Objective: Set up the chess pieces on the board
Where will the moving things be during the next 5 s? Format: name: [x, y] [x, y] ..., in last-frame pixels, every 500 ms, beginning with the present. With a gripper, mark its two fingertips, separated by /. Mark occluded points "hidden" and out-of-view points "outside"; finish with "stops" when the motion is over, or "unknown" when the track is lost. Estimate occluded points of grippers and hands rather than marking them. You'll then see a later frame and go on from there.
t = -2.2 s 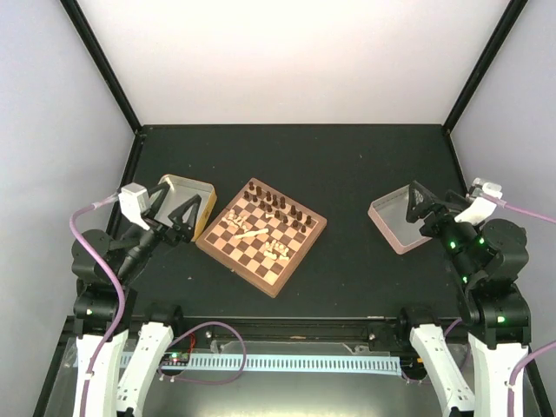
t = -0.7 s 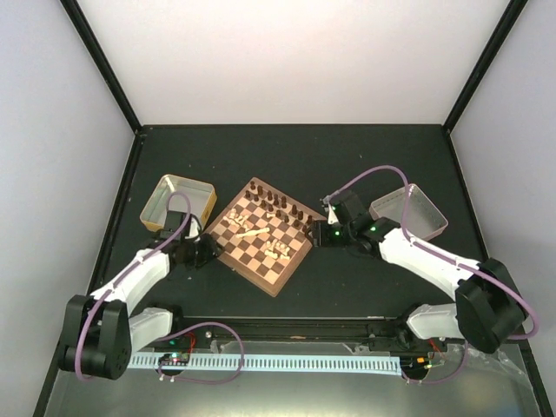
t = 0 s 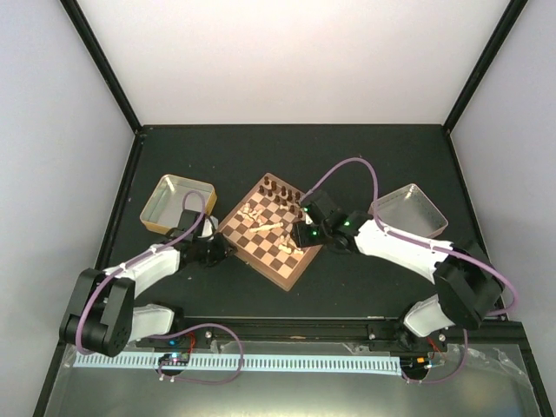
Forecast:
white chess piece: [283, 240] [286, 239] [286, 239] [286, 239] hidden hidden hidden hidden [290, 266] stops
robot's right gripper: [291, 235]/[304, 233] [296, 240]/[305, 238] [298, 239]/[303, 238] [297, 233]/[300, 232] [290, 254]/[293, 253] [289, 266]/[292, 265] [285, 267]/[295, 262] [286, 240]/[297, 236] [293, 237]/[300, 235] [293, 237]/[298, 236] [293, 231]/[295, 231]

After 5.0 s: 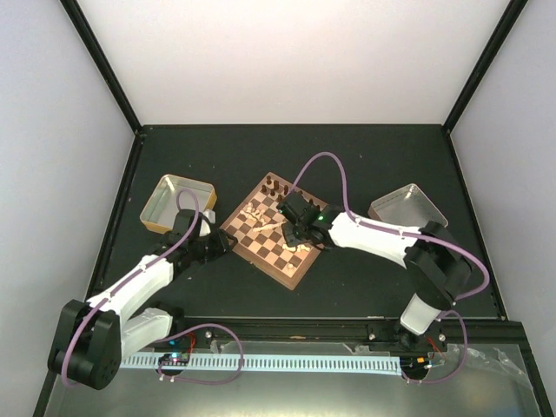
white chess pawn: [304, 248] hidden hidden hidden hidden hidden hidden hidden hidden [297, 260] [297, 260]
robot's left gripper: [229, 245]/[237, 241] [228, 245]/[236, 241] [228, 245]/[236, 241] [228, 245]/[236, 241] [228, 245]/[236, 241] [228, 245]/[236, 241] [228, 245]/[236, 240] [228, 245]/[236, 240] [227, 245]/[236, 240] [225, 237]/[239, 232] [218, 227]/[232, 223]
robot's right gripper: [293, 231]/[295, 230] [288, 240]/[291, 239] [299, 256]/[301, 255] [294, 260]/[296, 259] [291, 263]/[293, 262] [294, 256]/[297, 255] [296, 258]/[300, 257] [295, 260]/[298, 259] [295, 265]/[305, 260] [294, 235]/[306, 232] [280, 233]/[290, 229]

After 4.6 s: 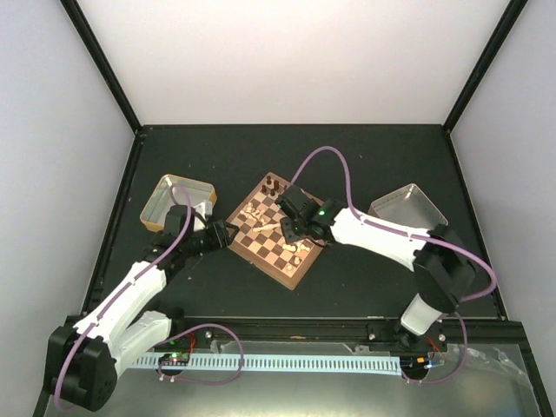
robot's left gripper: [225, 234]/[238, 229] [214, 223]/[228, 219] [205, 219]/[221, 215] [202, 218]/[218, 214] [202, 219]/[218, 215] [203, 219]/[218, 215] stops
robot's right gripper: [286, 229]/[298, 225] [280, 235]/[288, 231] [280, 237]/[286, 234] [282, 234]/[284, 233] [281, 251]/[283, 250] [283, 254]/[286, 253] [284, 255]/[290, 252] [282, 243]/[291, 239] [290, 234]/[301, 231] [285, 239]/[293, 237] [286, 234]/[289, 233]

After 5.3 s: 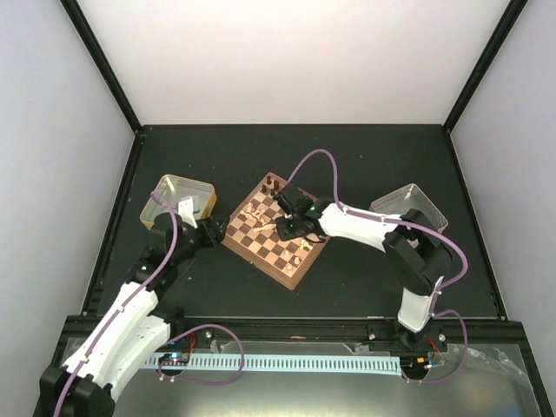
white chess piece: hidden hidden [268, 222] [268, 223] [265, 226] [259, 237] hidden hidden hidden hidden hidden
robot's left gripper: [214, 220]/[229, 217] [251, 226]/[261, 222] [265, 221]/[270, 217] [268, 223]/[270, 222] [263, 222]/[265, 222] [250, 234]/[253, 235] [244, 236]/[257, 240] [245, 226]/[262, 229] [248, 239]/[255, 239] stops
robot's right gripper: [284, 229]/[288, 229] [279, 225]/[282, 223] [269, 223]/[271, 220] [269, 227]/[272, 223] [286, 219]/[299, 211] [311, 234]/[327, 233] [310, 230]/[327, 228] [313, 227]/[330, 226] stops

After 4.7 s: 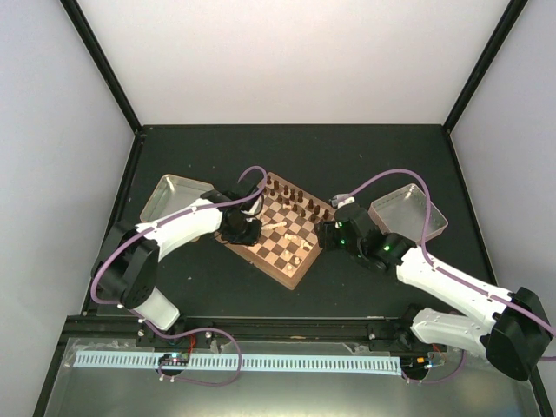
robot's left gripper: [248, 241]/[255, 242] [253, 241]/[256, 241] [269, 255]/[273, 256] [268, 254]/[272, 255] [263, 254]/[276, 258] [252, 224]/[269, 226] [228, 215]/[245, 216] stops
robot's right gripper: [315, 227]/[332, 225] [316, 226]/[333, 224] [316, 226]/[333, 224] [316, 226]/[333, 225] [316, 227]/[333, 225] [308, 233]/[325, 230] [289, 234]/[302, 228] [284, 240]/[295, 231] [288, 240]/[293, 235] [287, 239]/[293, 233] [286, 231]/[289, 229]

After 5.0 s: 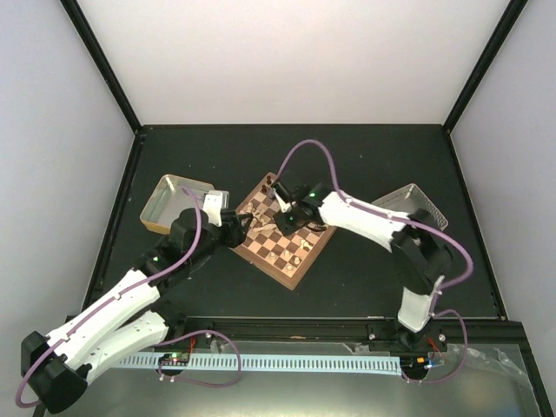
white chess piece: hidden [264, 202] [260, 195] [260, 196] [263, 201] [266, 219] [269, 224] [270, 223] [269, 222] [268, 220] [268, 215]
robot's left gripper: [235, 213]/[251, 215] [244, 200]/[256, 205] [255, 197]/[260, 201] [262, 198]/[263, 201] [263, 203]/[264, 205] [269, 224]/[270, 227] [269, 228]/[270, 231] [269, 226]/[270, 229] [269, 224]/[270, 227] [270, 223]/[272, 225] [268, 214]/[272, 222]
robot's right gripper: [283, 225]/[286, 223] [263, 192]/[265, 192] [260, 183]/[260, 184] [259, 188]/[259, 189] [262, 199]/[264, 197] [267, 220]/[271, 213] [272, 219]/[273, 217] [271, 216]/[272, 214] [270, 214]/[271, 212] [268, 217]/[270, 216] [270, 209]/[270, 209]

